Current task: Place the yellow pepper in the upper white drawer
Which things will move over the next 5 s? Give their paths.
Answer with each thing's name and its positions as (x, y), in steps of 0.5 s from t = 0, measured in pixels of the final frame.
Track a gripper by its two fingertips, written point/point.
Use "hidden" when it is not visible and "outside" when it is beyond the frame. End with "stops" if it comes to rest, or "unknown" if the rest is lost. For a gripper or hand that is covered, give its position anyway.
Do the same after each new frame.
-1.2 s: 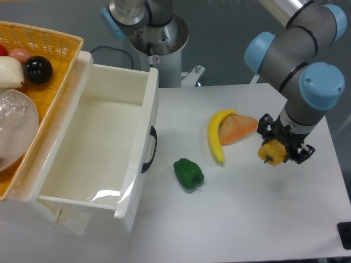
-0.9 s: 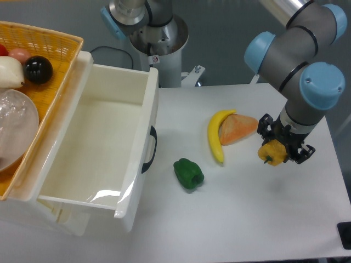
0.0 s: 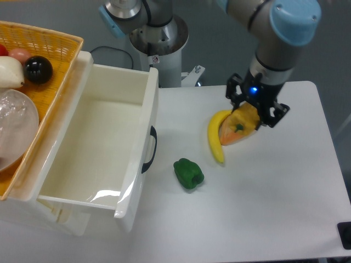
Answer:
yellow bell pepper: (243, 120) (209, 104) (157, 102) (140, 110) (122, 118) (112, 126) (110, 134) (107, 140) (102, 147) (97, 155) (93, 156)
gripper: (252, 123)/(239, 115) (216, 108)/(202, 100) (166, 107)/(151, 99) (141, 118)/(126, 110) (127, 122)/(114, 113) (120, 132)/(108, 124) (120, 140)/(107, 131) (117, 143)/(105, 135) (114, 146)/(104, 136) (110, 152)/(95, 134) (111, 156)/(93, 134)

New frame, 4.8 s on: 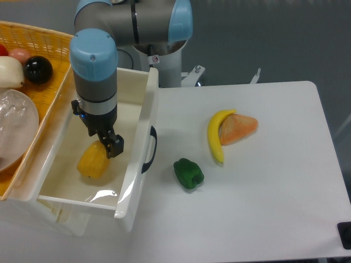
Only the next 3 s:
yellow bell pepper: (94, 159) (93, 152) (93, 149) stops
gripper: (110, 155)/(93, 134) (111, 155)/(93, 133) (124, 152)/(102, 130) (154, 144)/(123, 124) (223, 140)/(188, 127) (268, 144)/(234, 134) (286, 149)/(258, 134)

